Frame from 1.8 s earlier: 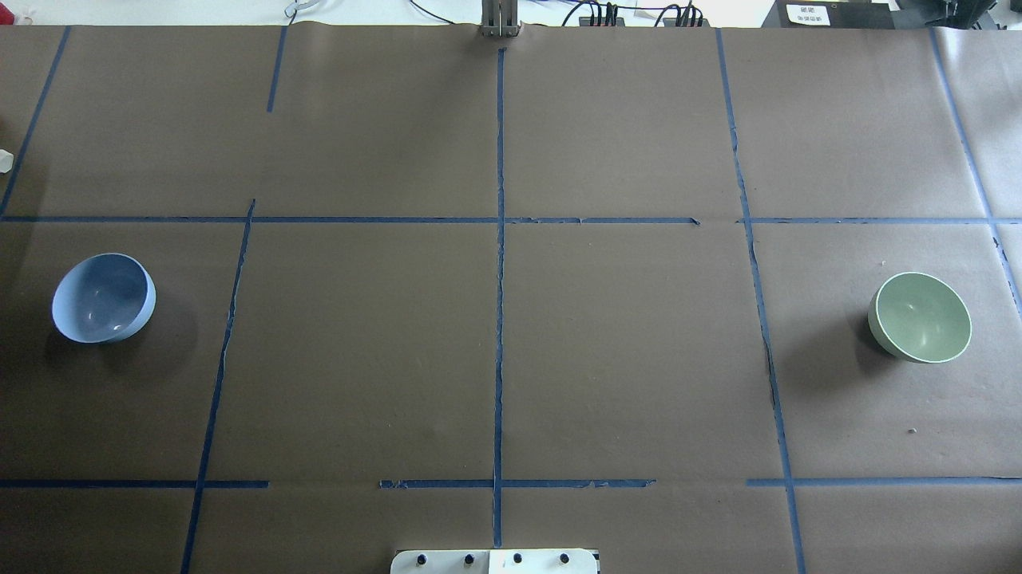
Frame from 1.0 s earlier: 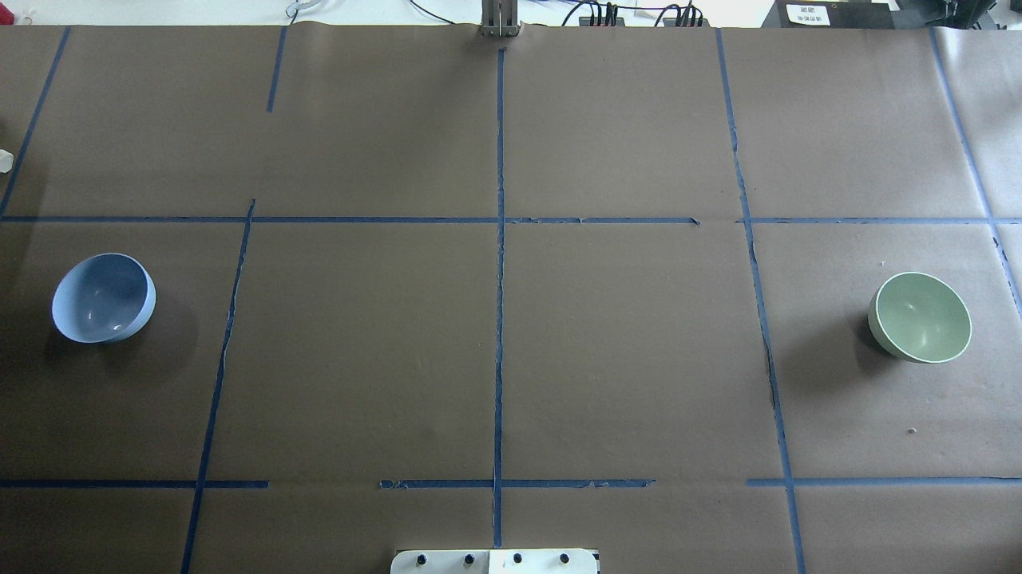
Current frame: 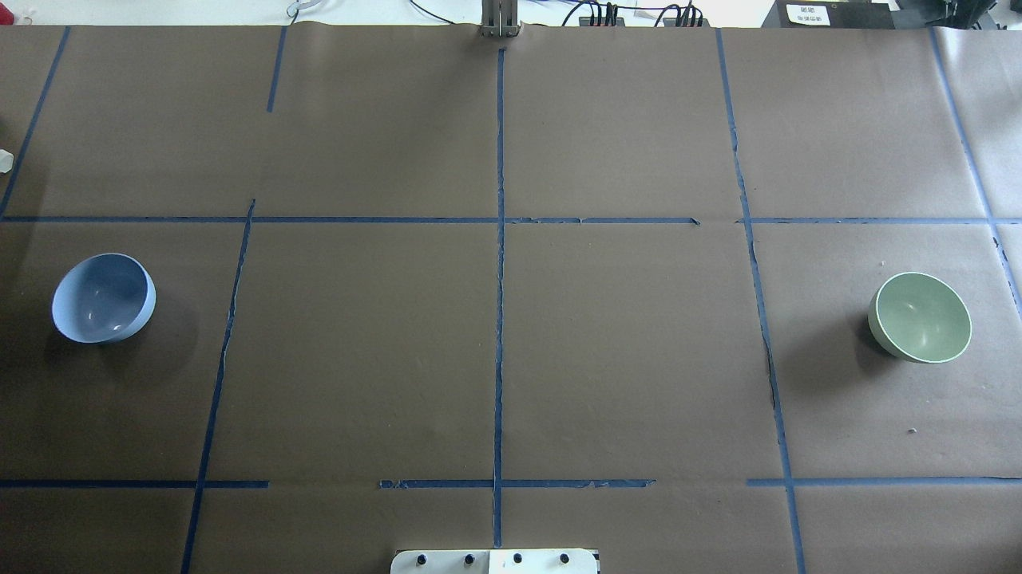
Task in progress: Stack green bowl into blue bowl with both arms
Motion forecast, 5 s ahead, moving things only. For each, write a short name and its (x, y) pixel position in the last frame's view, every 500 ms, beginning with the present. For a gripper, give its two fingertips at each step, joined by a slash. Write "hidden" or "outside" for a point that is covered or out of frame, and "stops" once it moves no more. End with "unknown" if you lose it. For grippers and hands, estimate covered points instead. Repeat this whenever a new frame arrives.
blue bowl: (104, 298) (104, 298) (104, 298) (107, 301) (145, 292) (336, 273) (463, 287) (505, 305) stops
robot's left gripper: outside (4, 298)/(60, 291) (41, 311)/(94, 306) (71, 314)/(80, 313) (101, 305)/(104, 304) (274, 270)/(277, 269) (438, 317)/(441, 316) (464, 330)/(467, 329) (451, 329)/(463, 324) (411, 302)/(466, 278) (352, 292)/(417, 266)

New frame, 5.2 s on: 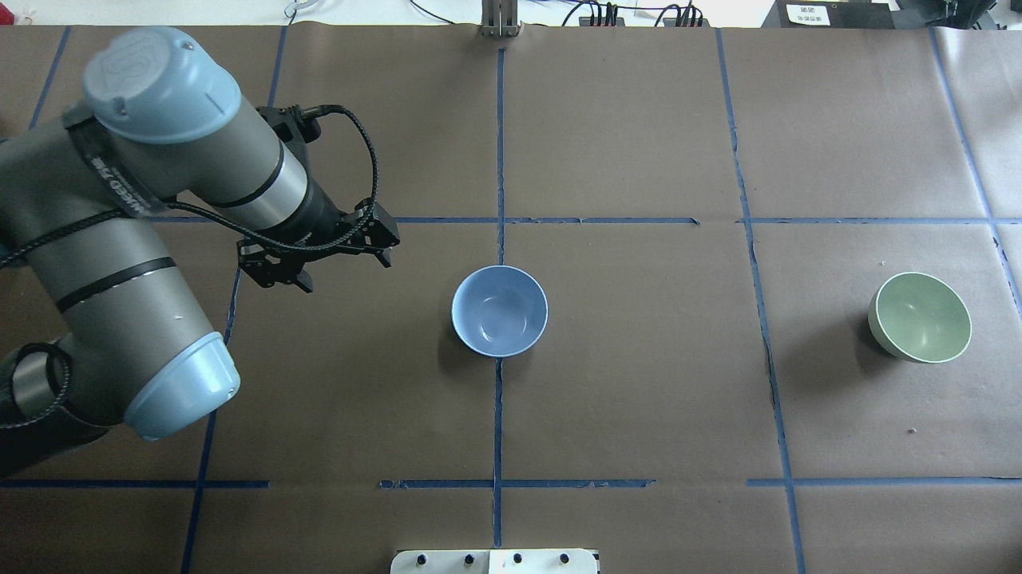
green bowl: (920, 317) (920, 317) (920, 317) (920, 317) (912, 316) (895, 301) (803, 237) (656, 228) (522, 255) (498, 288) (497, 304)
robot's left gripper: (313, 284)/(384, 262) (250, 271)/(328, 253) (244, 268)/(322, 250) (244, 267)/(321, 249) (243, 267)/(321, 248) (237, 267)/(314, 249) (151, 251)/(229, 249) (44, 221)/(122, 234) outside/(68, 211) stops
robot's right gripper: outside (960, 292)/(1009, 300) (929, 311)/(978, 316) (920, 318)/(967, 323) (930, 321)/(938, 322) (886, 282)/(888, 283) (788, 237)/(790, 238) (640, 225)/(643, 226) (544, 280)/(547, 280) (536, 304)/(539, 305) (527, 303)/(541, 305)

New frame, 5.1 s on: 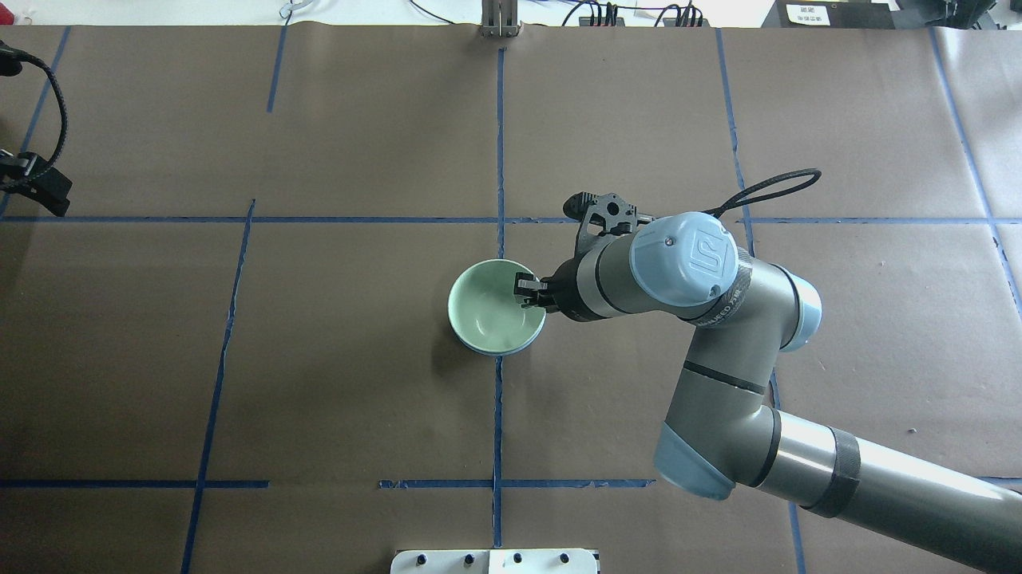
robot's left gripper: outside/(61, 208) outside/(60, 208) outside/(5, 192) outside outside outside stops
robot's right gripper: (524, 301)/(542, 305) (520, 275)/(574, 287) (598, 225)/(660, 233) (752, 192)/(812, 186) (912, 197)/(967, 181) (977, 224)/outside outside outside outside stops

